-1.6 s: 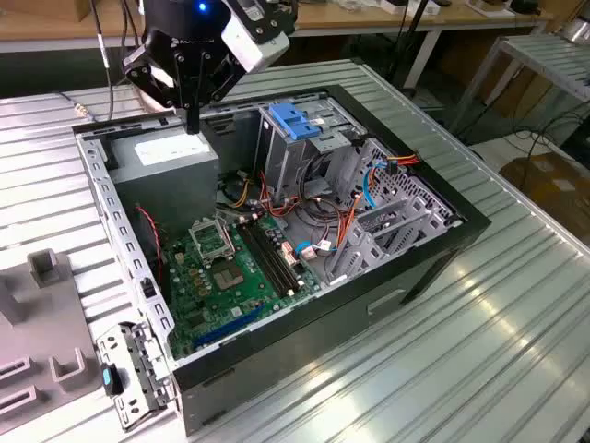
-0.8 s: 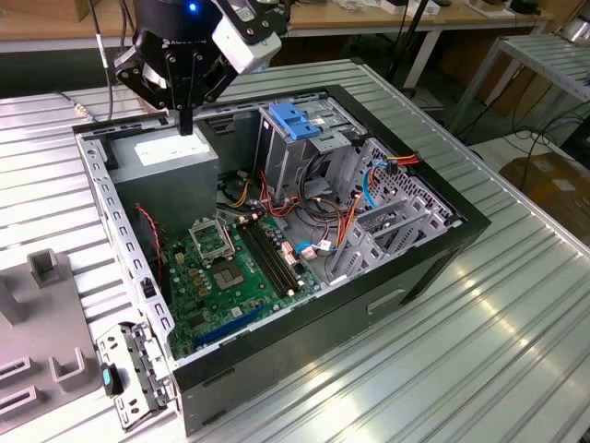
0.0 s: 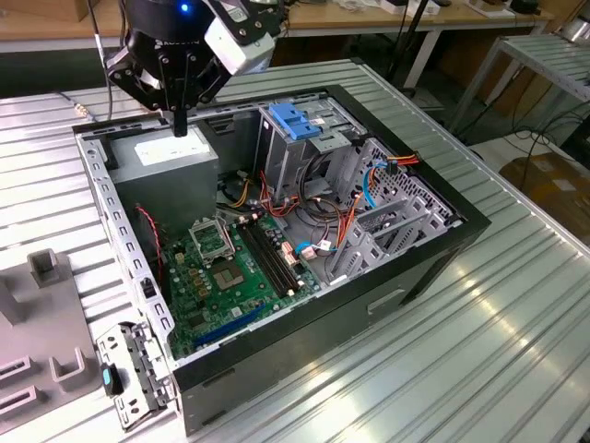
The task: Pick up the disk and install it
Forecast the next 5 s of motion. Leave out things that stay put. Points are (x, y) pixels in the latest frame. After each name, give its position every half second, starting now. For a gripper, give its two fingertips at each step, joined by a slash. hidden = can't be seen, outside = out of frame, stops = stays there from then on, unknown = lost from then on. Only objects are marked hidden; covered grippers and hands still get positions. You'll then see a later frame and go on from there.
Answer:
gripper: (184, 136)/(183, 136) (177, 138)/(176, 138) (174, 138)/(173, 139) (171, 139)/(170, 139) (167, 140)/(166, 140) (162, 142)/(161, 142) (158, 143)/(157, 143) (153, 144)/(153, 144) (149, 145)/(149, 145) (145, 146)/(145, 146) (140, 147)/(139, 148)

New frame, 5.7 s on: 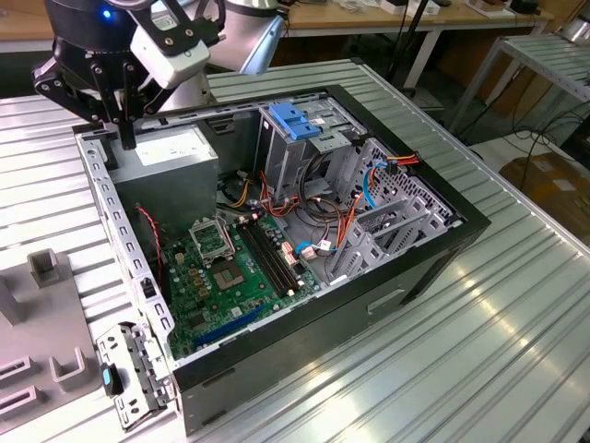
gripper: (134, 149)/(134, 149) (130, 150)/(129, 150) (126, 151)/(125, 151) (121, 152)/(120, 152) (118, 153)/(117, 153) (115, 154)/(115, 154) (111, 155)/(111, 155) (108, 155)/(107, 156) (103, 157)/(102, 157) (96, 158)/(95, 158) (84, 161)/(84, 161)

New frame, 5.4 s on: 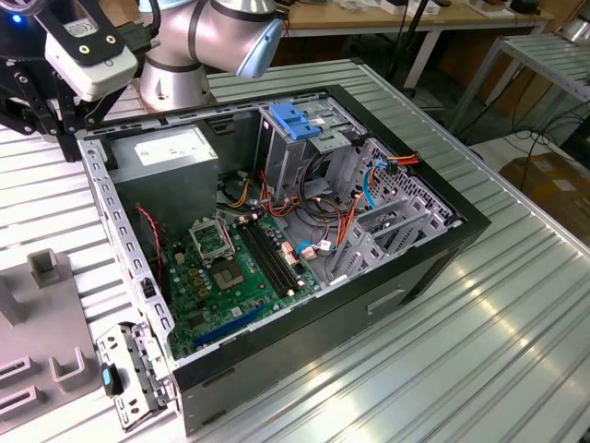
gripper: (81, 161)/(80, 162) (76, 162)/(76, 163) (71, 164)/(71, 164) (68, 164)/(67, 165) (62, 166)/(62, 166) (56, 167)/(56, 167) (51, 168)/(51, 168) (43, 170)/(42, 170) (35, 172)/(34, 172) (19, 174)/(18, 174) outside

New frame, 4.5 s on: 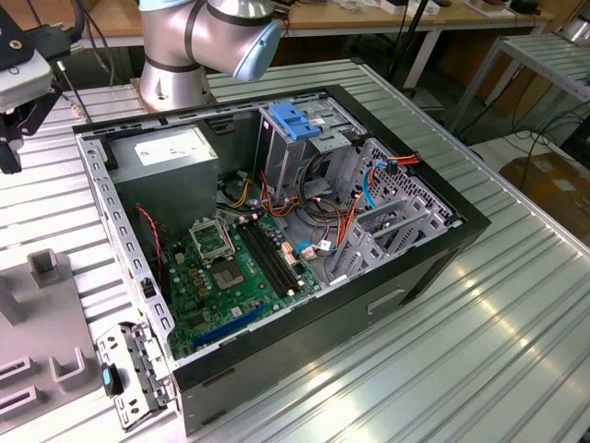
gripper: (19, 174)/(18, 174) outside outside outside outside outside outside outside outside outside outside

